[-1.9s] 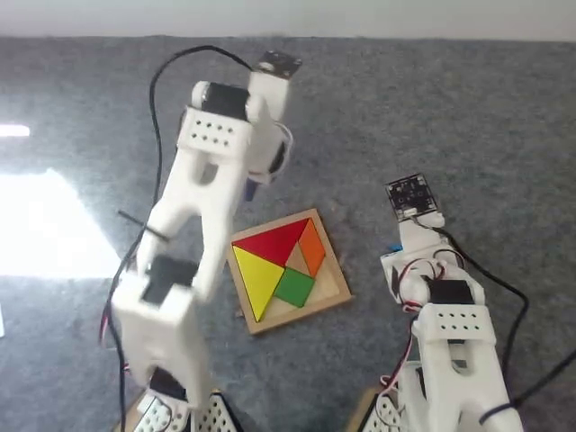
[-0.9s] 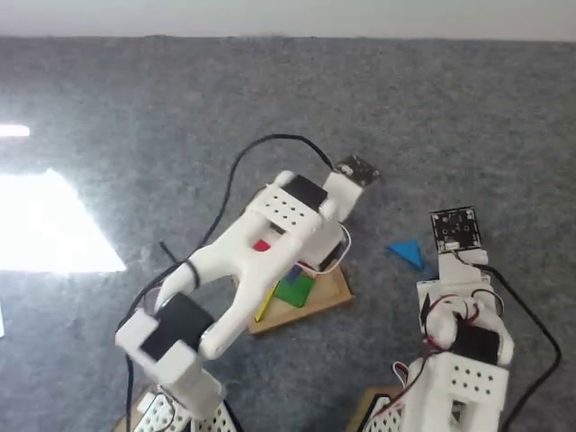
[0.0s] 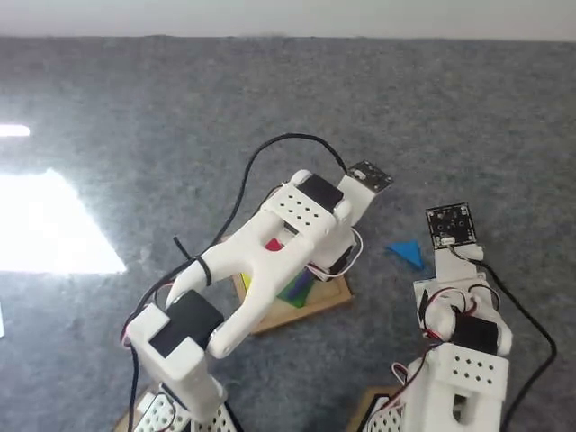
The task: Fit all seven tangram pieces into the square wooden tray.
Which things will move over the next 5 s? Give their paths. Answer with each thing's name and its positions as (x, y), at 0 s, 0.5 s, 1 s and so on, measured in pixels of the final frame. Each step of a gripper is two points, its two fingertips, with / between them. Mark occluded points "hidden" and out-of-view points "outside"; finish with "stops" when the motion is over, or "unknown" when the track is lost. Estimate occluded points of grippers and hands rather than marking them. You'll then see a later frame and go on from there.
purple triangle piece: (311, 283) (318, 288) (322, 291) (323, 292) (324, 291) (323, 290) (322, 290) (321, 290) (320, 290) hidden hidden
left gripper: (301, 272)/(322, 289) (299, 258)/(326, 277) (304, 261)/(330, 283) (312, 275)/(335, 299) (318, 279)/(337, 301) (317, 262)/(336, 282) (318, 261)/(335, 279) (319, 265)/(335, 282) (320, 271)/(335, 286) (325, 279)/(338, 294) (329, 287)/(341, 302)
right gripper: (435, 293)/(451, 292) (435, 293)/(451, 292) (435, 293)/(451, 292) (435, 293)/(451, 292) (435, 293)/(451, 292) (435, 293)/(451, 292) (435, 293)/(451, 292) (435, 293)/(451, 292) (436, 294)/(453, 292) (445, 295)/(461, 294) (454, 296)/(470, 295)

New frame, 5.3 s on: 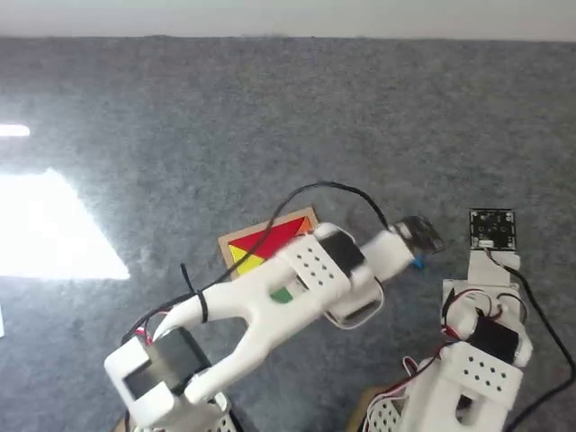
left gripper: (331, 292)/(343, 307) (327, 281)/(338, 294) (337, 288)/(347, 301) (335, 284)/(346, 296) (330, 275)/(341, 286) (326, 272)/(337, 282) (321, 272)/(332, 282) (307, 270)/(318, 279) (321, 278)/(331, 288) (320, 275)/(331, 285) (315, 273)/(326, 283)
right gripper: (459, 296)/(475, 296) (487, 303)/(503, 307) (501, 306)/(516, 311) (498, 304)/(513, 309) (496, 303)/(511, 307) stops

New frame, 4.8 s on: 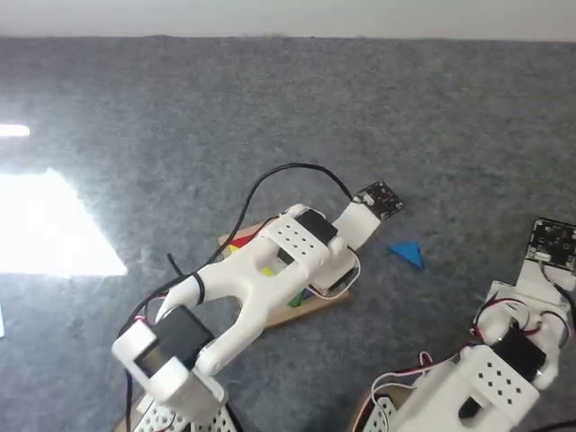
left gripper: (317, 271)/(328, 281) (312, 275)/(323, 285) (319, 254)/(329, 264) (320, 266)/(331, 276) (276, 260)/(287, 267) (52, 268)/(61, 262) (2, 299)/(11, 289) (14, 312)/(23, 304) (23, 311)/(32, 304) stops
right gripper: (494, 302)/(509, 306) (494, 302)/(509, 306) (491, 300)/(506, 303) (491, 300)/(506, 303) (486, 294)/(502, 297) (462, 268)/(482, 263) (412, 266)/(427, 245) (396, 268)/(407, 238) (403, 267)/(414, 237) stops

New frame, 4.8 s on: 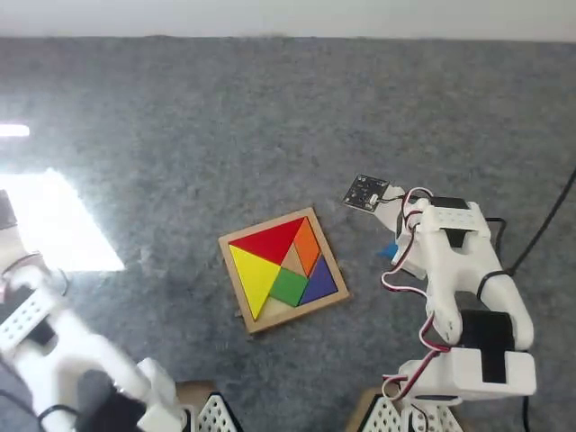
right gripper: (407, 265)/(419, 238) (395, 264)/(407, 235) (386, 264)/(396, 233) (387, 263)/(401, 234) (388, 259)/(408, 233) (386, 253)/(412, 231) (387, 254)/(413, 233) (384, 250)/(411, 232) (381, 254)/(409, 238) (378, 258)/(408, 244) (377, 259)/(407, 246)

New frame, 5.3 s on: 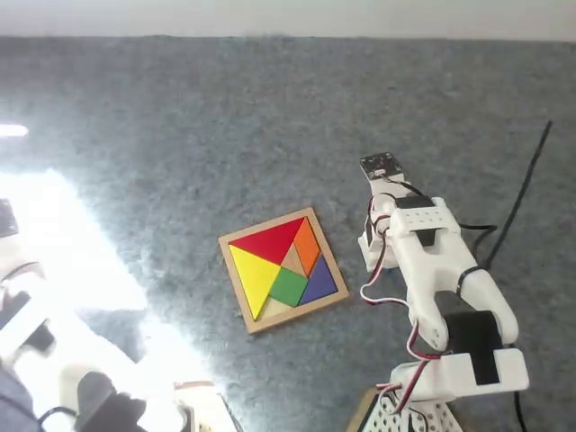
right gripper: (378, 257)/(408, 245) (375, 257)/(404, 243) (373, 256)/(400, 241) (370, 256)/(396, 239) (375, 260)/(404, 245) (372, 272)/(404, 264) (372, 265)/(404, 261) (368, 262)/(400, 257) (365, 260)/(395, 253) (363, 258)/(392, 250) (362, 256)/(389, 249)

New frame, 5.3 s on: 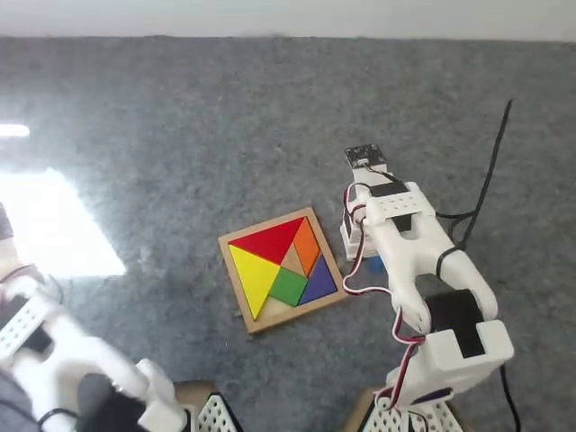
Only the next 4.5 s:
small blue triangle piece: (376, 260) (373, 258) hidden hidden hidden hidden (270, 307) (270, 307) hidden hidden
left gripper: (20, 316)/(30, 310) (20, 316)/(30, 310) (20, 316)/(30, 310) (8, 323)/(17, 315) (3, 326)/(12, 318) (3, 327)/(12, 319) (4, 326)/(13, 318) (25, 312)/(35, 306) stops
right gripper: (362, 256)/(388, 248) (362, 255)/(383, 249) (330, 252)/(348, 240) (288, 295)/(288, 276) (277, 313)/(269, 294) (276, 317)/(267, 296) (289, 300)/(284, 277) (291, 308)/(297, 286) (278, 314)/(282, 293) (275, 312)/(278, 293)

